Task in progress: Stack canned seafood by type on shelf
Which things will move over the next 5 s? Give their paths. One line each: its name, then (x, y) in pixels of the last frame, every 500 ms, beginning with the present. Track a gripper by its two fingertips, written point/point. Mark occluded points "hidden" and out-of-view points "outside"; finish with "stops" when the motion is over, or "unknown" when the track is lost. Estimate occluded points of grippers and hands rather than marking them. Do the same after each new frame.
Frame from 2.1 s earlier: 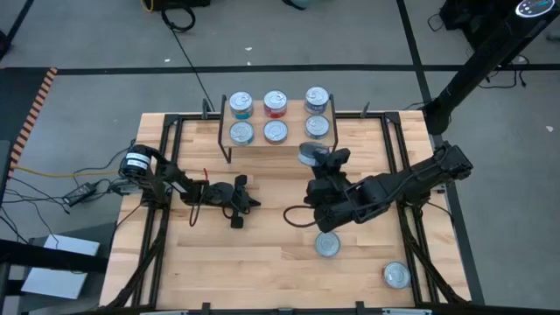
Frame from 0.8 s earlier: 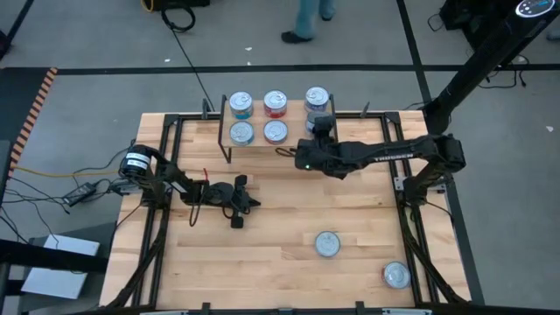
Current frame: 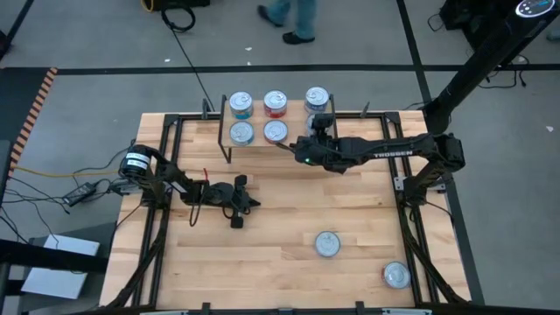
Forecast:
robot's right gripper: (312, 134)/(314, 119) (312, 133)/(315, 117) (313, 131)/(317, 115) (313, 134)/(317, 118) (318, 163)/(320, 156) (333, 218)/(333, 217) (337, 256)/(337, 255) (381, 271)/(381, 271) (395, 279)/(395, 279) (393, 270)/(393, 270) (380, 244)/(380, 244)

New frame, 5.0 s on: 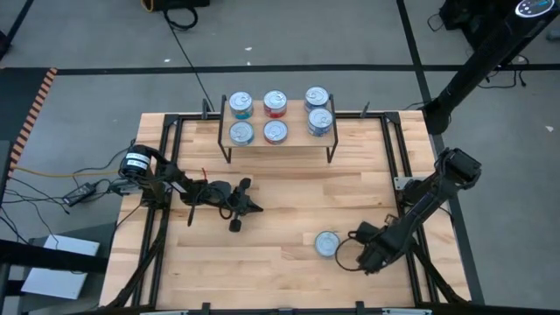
red-labelled can: hidden (351, 208) (333, 207) (329, 207) (325, 206) (303, 203) (302, 202) (296, 204) (291, 206) stops
robot's left gripper: (263, 211)/(263, 211) (263, 211)/(263, 211) (263, 211)/(263, 211) (263, 211)/(263, 211) (264, 210)/(264, 211) (266, 211)/(266, 211) (275, 211)/(275, 213) (279, 207)/(279, 213) (279, 214)/(277, 221) (281, 211)/(280, 217) (281, 209)/(279, 215)
robot's right gripper: (380, 244)/(380, 244) (360, 216)/(360, 216) (326, 206)/(326, 206) (327, 201)/(327, 200) (337, 210)/(337, 209) (310, 214)/(310, 214) (313, 209)/(313, 208) (315, 198)/(315, 198) (302, 202)/(303, 202) stops

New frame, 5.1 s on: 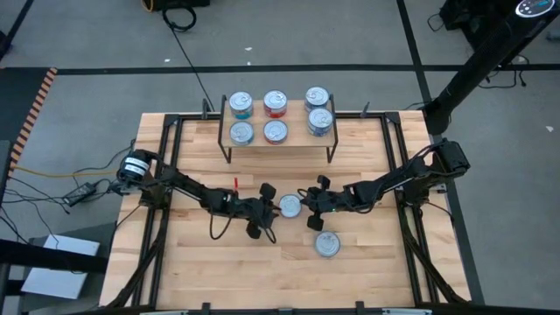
red-labelled can: (291, 206) (291, 206) (288, 206) (286, 206) (280, 201) (282, 213) (287, 222) (286, 223) (284, 225) stops
robot's left gripper: (281, 208)/(279, 214) (281, 209)/(279, 213) (280, 209)/(278, 213) (278, 209)/(276, 213) (278, 213)/(278, 213) (280, 224)/(280, 224) (283, 229)/(283, 229) (282, 224)/(282, 224) (281, 224)/(281, 224) (283, 221)/(283, 221) (284, 219)/(284, 219)
robot's right gripper: (300, 202)/(301, 202) (299, 205)/(299, 205) (299, 205)/(299, 205) (294, 209)/(294, 209) (292, 213)/(292, 213) (303, 217)/(303, 215) (304, 215)/(304, 213) (298, 225)/(300, 212) (294, 229)/(295, 211) stops

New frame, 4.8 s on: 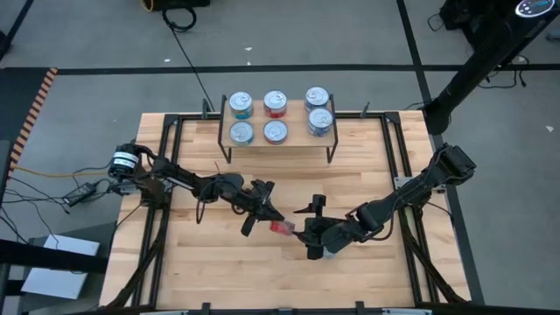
robot's left gripper: (283, 220)/(283, 220) (282, 221)/(282, 221) (275, 211)/(275, 211) (276, 210)/(276, 210) (281, 210)/(281, 210) (283, 212)/(283, 212) (282, 216)/(282, 216) (276, 217)/(276, 217) (266, 210)/(266, 210) stops
robot's right gripper: (292, 232)/(294, 213) (295, 236)/(296, 217) (289, 245)/(289, 244) (292, 244)/(292, 244) (296, 244)/(296, 243) (291, 233)/(291, 232) (287, 220)/(287, 220) (287, 219)/(287, 218) (287, 223)/(287, 214) (282, 227)/(283, 210) (282, 230)/(282, 214)

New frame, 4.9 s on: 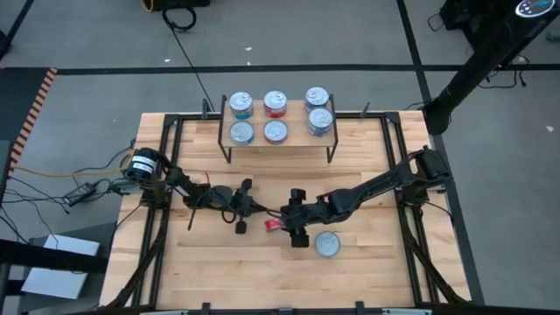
red-labelled can: (277, 224) (276, 223) (276, 222) (277, 200) (278, 173) (278, 152) (277, 142) (277, 132) stops
robot's right gripper: (283, 229)/(282, 213) (281, 228)/(281, 217) (281, 227)/(281, 218) (284, 225)/(284, 216) (288, 194)/(289, 185) (285, 149)/(286, 141) (284, 138)/(284, 130) (282, 138)/(281, 130) (278, 139)/(279, 125) stops

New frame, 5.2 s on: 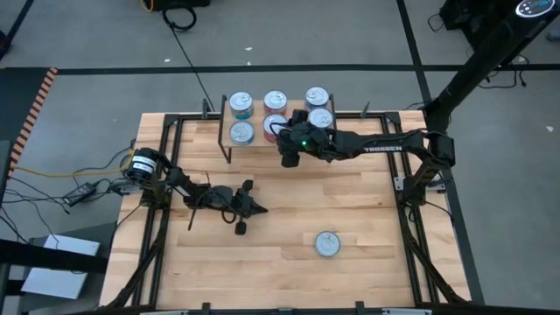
silver can with teal label: (327, 244) (327, 244) (327, 244) (327, 244) (326, 244) (315, 235) (314, 236) (313, 235) (305, 228) (299, 224) (299, 223)
robot's left gripper: (268, 212)/(268, 212) (268, 212)/(268, 212) (268, 212)/(268, 212) (273, 214)/(273, 214) (276, 218)/(276, 218) (276, 218)/(276, 218) (281, 219)/(281, 220) (287, 218)/(287, 218) stops
robot's right gripper: (277, 139)/(280, 125) (285, 169)/(285, 159) (313, 223)/(313, 222) (330, 239)/(330, 239) (325, 241)/(325, 241) (307, 226)/(307, 225) (322, 246)/(322, 245) (326, 248)/(326, 247) (311, 231)/(311, 231) (308, 240)/(308, 239) (305, 244)/(305, 244)

